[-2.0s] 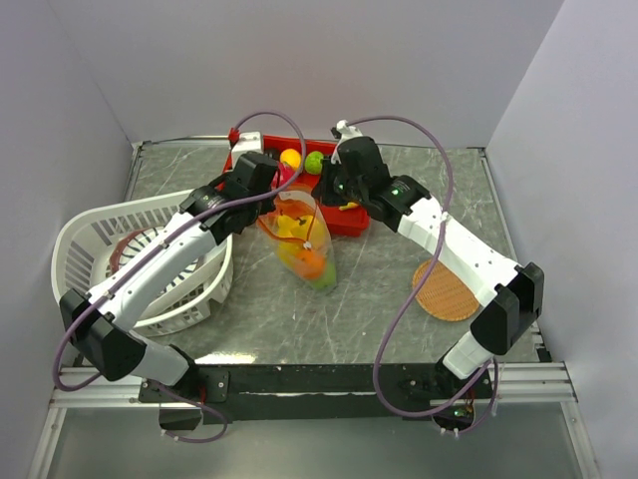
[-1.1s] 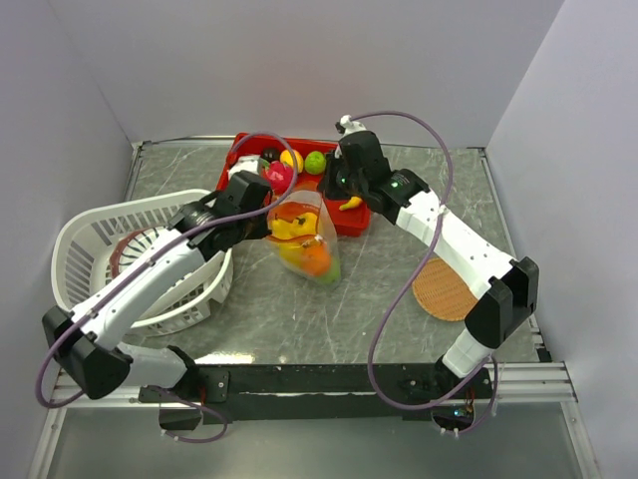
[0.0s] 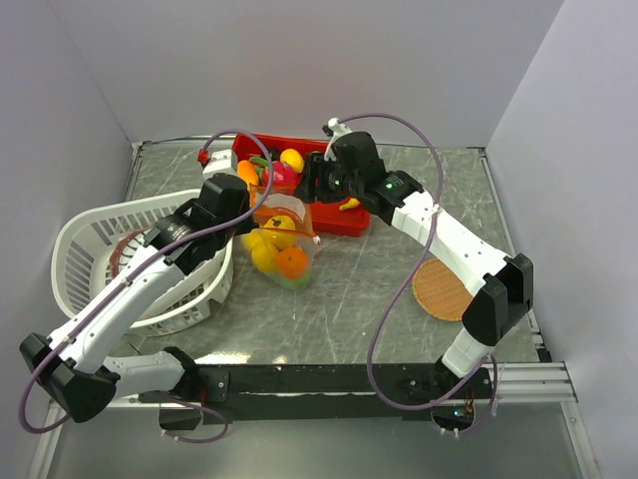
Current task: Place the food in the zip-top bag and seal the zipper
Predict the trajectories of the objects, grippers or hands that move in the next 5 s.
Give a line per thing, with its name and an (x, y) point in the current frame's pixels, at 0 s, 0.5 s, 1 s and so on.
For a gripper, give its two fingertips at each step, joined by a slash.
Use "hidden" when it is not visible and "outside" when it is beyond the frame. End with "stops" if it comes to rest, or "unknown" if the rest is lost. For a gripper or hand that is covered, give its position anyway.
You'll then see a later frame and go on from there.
clear zip-top bag with orange zipper: (281, 237) (283, 233) (288, 230) (291, 229) (291, 229) (291, 229) (291, 229) (289, 228) (292, 229) stops
bumpy green round fruit: (315, 163) (315, 163) (315, 163) (315, 163) (314, 164) (314, 164) (315, 168) (338, 139) (322, 161) (312, 198) (313, 220)
robot's left gripper: (250, 213)/(250, 213) (253, 206)/(253, 206) (262, 197)/(262, 197) (267, 192)/(267, 192) (269, 191)/(269, 191) (270, 192)/(270, 192) (270, 191)/(270, 191) (266, 190)/(266, 190) (273, 188)/(273, 188) stops
robot's right gripper: (295, 193)/(312, 191) (332, 142)/(357, 146) (326, 152)/(345, 158) (315, 139)/(331, 150) (312, 153)/(325, 165) (312, 157)/(323, 166) (314, 161)/(324, 169) (333, 127)/(344, 136) (328, 147)/(343, 149) (290, 183)/(315, 182) (305, 161)/(334, 161)

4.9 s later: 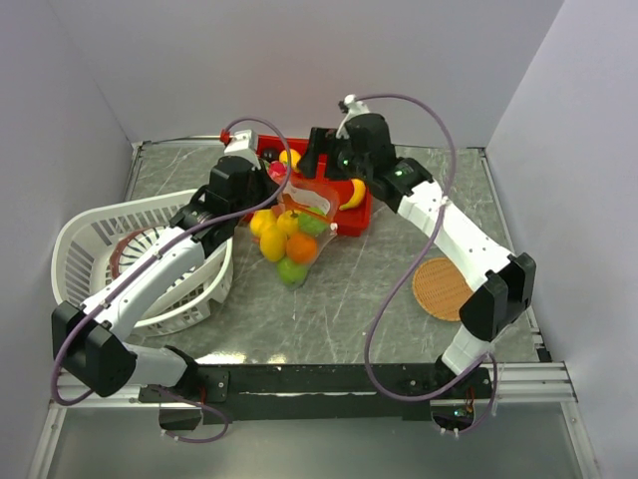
yellow banana: (355, 189) (355, 189) (355, 189) (355, 190) (354, 191) (350, 192) (362, 143) (348, 149) (339, 161) (325, 179) (315, 194)
robot's right gripper: (300, 165)/(330, 165) (350, 149)/(370, 152) (349, 164)/(366, 164) (349, 181)/(365, 180) (349, 187)/(364, 186) (349, 191)/(359, 190) (356, 141)/(368, 142) (349, 144)/(363, 143) (343, 166)/(357, 164) (325, 183)/(338, 180) (316, 198)/(329, 193)

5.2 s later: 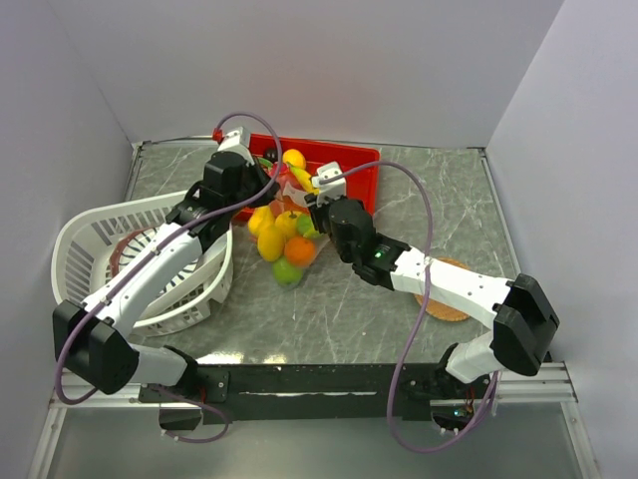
clear zip-top bag with orange zipper: (289, 230) (282, 233) (277, 231) (279, 230) (283, 229) (281, 229) (280, 229) (282, 230) (296, 234) (324, 244) (335, 245)
bumpy green round fruit: (311, 225) (306, 227) (302, 223) (302, 222) (304, 223) (303, 224) (303, 225) (305, 227) (314, 232) (334, 239) (342, 249)
yellow banana: (312, 199) (301, 212) (295, 221) (289, 223) (291, 225) (292, 227) (293, 227) (295, 229) (301, 235) (311, 247) (321, 249)
robot's left gripper: (278, 185)/(278, 185) (276, 184)/(276, 184) (277, 183)/(277, 183) (276, 180)/(276, 180) (278, 182)/(278, 182) (279, 183)/(279, 183) (281, 184)/(281, 184) (283, 184)/(283, 184) (289, 194)/(311, 192) (301, 232)/(312, 237) (326, 268)/(344, 278)
robot's right gripper: (313, 201)/(325, 195) (303, 211)/(315, 204) (287, 217)/(307, 203) (299, 206)/(322, 195) (322, 232)/(336, 229) (314, 235)/(325, 234) (315, 232)/(321, 233) (318, 239)/(323, 240) (336, 244)/(338, 244) (347, 242)/(349, 242) (353, 257)/(355, 257)

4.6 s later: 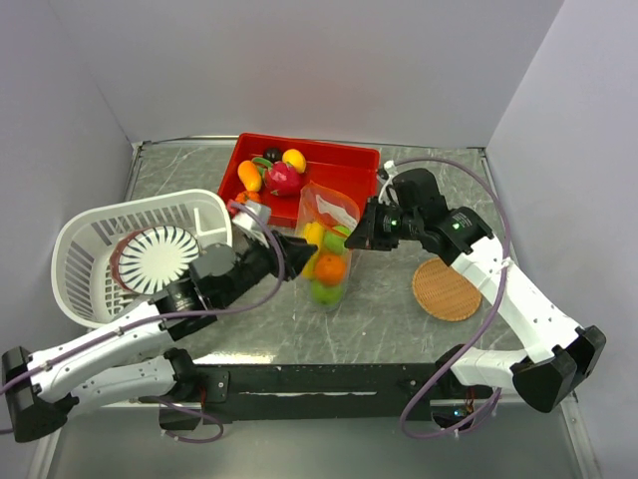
clear zip-top bag with orange zipper: (328, 245) (336, 245) (337, 249) (337, 249) (338, 250) (339, 254) (342, 259) (346, 267) (356, 274) (359, 273) (377, 272)
bumpy green round fruit: (337, 239) (343, 250) (346, 253) (348, 254) (348, 255) (348, 259) (350, 262) (353, 266) (357, 267) (360, 269) (376, 267)
yellow banana: (313, 249) (322, 249) (325, 252) (326, 252) (327, 253) (326, 256) (331, 259) (335, 261) (342, 262) (344, 260) (361, 259)
robot's left gripper: (306, 240)/(317, 245) (326, 267)/(345, 278) (337, 264)/(358, 277) (338, 258)/(361, 269) (355, 262)/(358, 263) (358, 271)/(358, 271) (356, 279)/(356, 279) (354, 283)/(354, 283) (343, 285)/(343, 285) (346, 294)/(346, 294) (358, 295)/(358, 295)
robot's right gripper: (347, 243)/(349, 244) (354, 255)/(356, 256) (353, 257)/(354, 257) (353, 260)/(354, 261) (352, 259)/(354, 260) (352, 263)/(354, 263) (352, 263)/(354, 264) (360, 250)/(362, 251) (369, 222)/(371, 223) (395, 205)/(397, 206) (405, 201)/(407, 203)

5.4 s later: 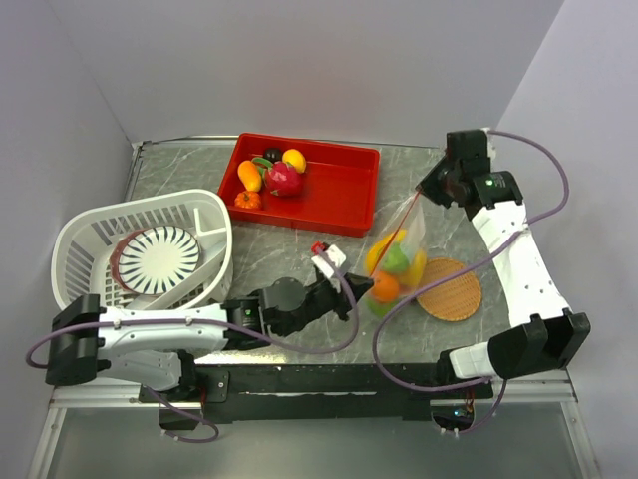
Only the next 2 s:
clear zip-top bag with orange zipper: (396, 261) (413, 198) (411, 201) (400, 206) (400, 206)
bumpy green round fruit: (395, 258) (418, 197) (417, 199) (391, 198) (391, 198)
yellow banana: (380, 250) (405, 184) (402, 186) (387, 196) (387, 196)
robot's left gripper: (374, 283)/(374, 283) (400, 270)/(400, 270) (377, 258)/(377, 258) (330, 241)/(345, 243) (300, 240)/(332, 241)
robot's right gripper: (421, 187)/(423, 189) (444, 149)/(445, 151) (428, 144)/(430, 145) (367, 139)/(395, 153) (368, 168)/(399, 179)

